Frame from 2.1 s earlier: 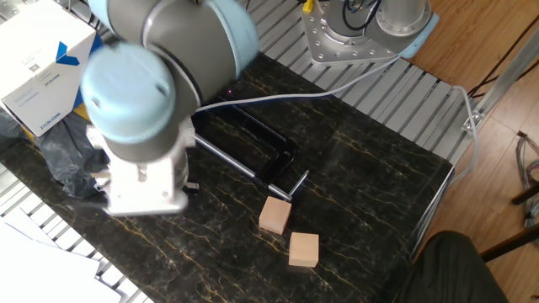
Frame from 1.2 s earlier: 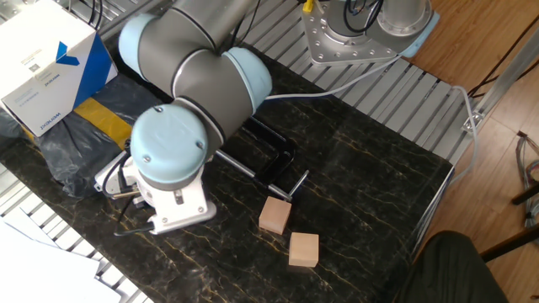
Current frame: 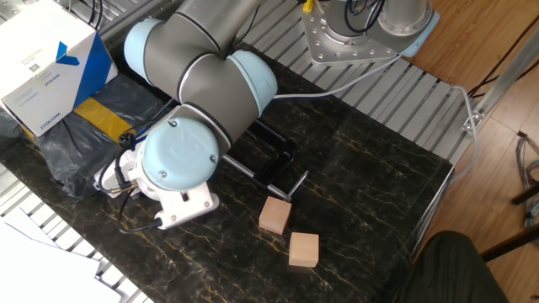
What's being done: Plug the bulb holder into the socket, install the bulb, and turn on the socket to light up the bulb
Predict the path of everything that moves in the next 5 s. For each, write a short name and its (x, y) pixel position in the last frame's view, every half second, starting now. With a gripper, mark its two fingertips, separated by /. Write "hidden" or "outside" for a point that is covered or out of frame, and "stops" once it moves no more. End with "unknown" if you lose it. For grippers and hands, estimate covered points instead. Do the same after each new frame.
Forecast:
gripper: (157, 177)/(156, 177) (160, 173)/(160, 174) (162, 177)/(161, 177) (172, 182)/(172, 182) (176, 178)/(175, 178) (163, 163)/(151, 168) (157, 144)/(130, 162) (149, 135)/(123, 160) (152, 138)/(125, 166) (156, 141)/(130, 169) (156, 147)/(134, 171)

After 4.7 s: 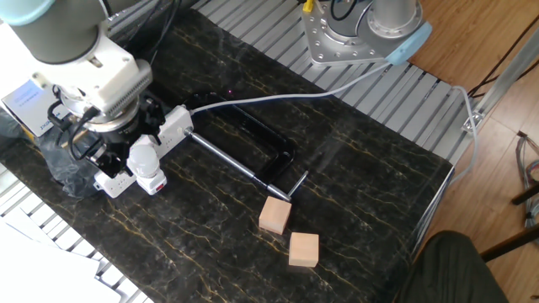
gripper: (156, 143)/(131, 171) (156, 148)/(135, 171) (152, 154)/(140, 166) (142, 158)/(141, 158) (144, 158)/(144, 159) (145, 159)/(144, 159) (145, 153)/(144, 153) (148, 155)/(148, 155) (153, 158)/(153, 158) stops

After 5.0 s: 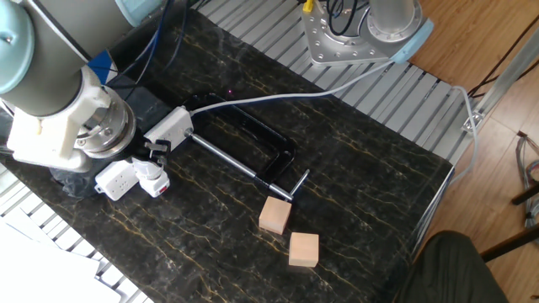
gripper: (153, 161)/(152, 161) (147, 163)/(147, 163) (150, 166)/(141, 163) (158, 168)/(134, 162) (160, 168)/(127, 161) (163, 165)/(125, 161) (166, 157)/(127, 162) (163, 153)/(126, 166) (160, 150)/(125, 167) (164, 152)/(131, 169) (162, 158)/(137, 172)

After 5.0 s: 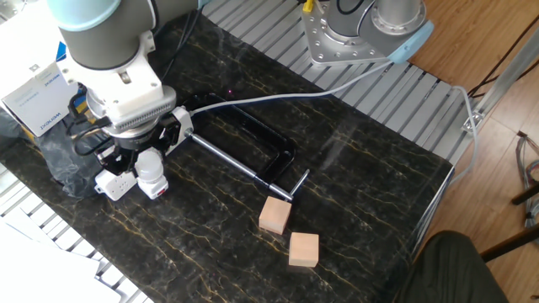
gripper: (162, 158)/(137, 172) (158, 164)/(142, 173) (148, 167)/(148, 167) (152, 166)/(151, 166) (153, 166)/(153, 166) (151, 165)/(150, 165) (151, 165)/(150, 165) (152, 165)/(151, 165) (150, 165)/(150, 165) (151, 166)/(148, 165) (160, 169)/(140, 163)

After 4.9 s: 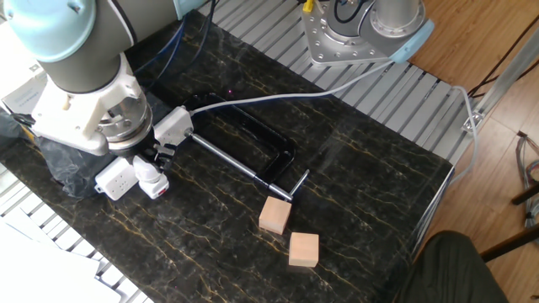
gripper: (158, 168)/(143, 163) (163, 168)/(132, 162) (164, 167)/(128, 162) (167, 161)/(129, 166) (163, 159)/(127, 172) (160, 154)/(130, 170) (160, 158)/(135, 175) (156, 159)/(135, 176) (148, 164)/(142, 168) (145, 165)/(144, 166) (147, 166)/(147, 166)

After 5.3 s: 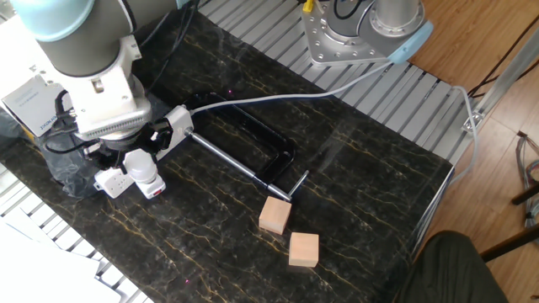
white bulb holder with red switch: (150, 184) (151, 184) (152, 183) (152, 183) (152, 184) (155, 187) (162, 190) (155, 190) stops
white light bulb: (141, 165) (142, 164) (144, 164) (146, 164) (147, 165) (148, 168) stops
gripper: (149, 162)/(149, 162) (156, 161)/(155, 161) (159, 160)/(159, 160) (158, 162)/(157, 162) (157, 164)/(157, 164) (161, 166)/(152, 164) (167, 167)/(141, 162) (161, 166)/(136, 162) (149, 162)/(148, 161) stops

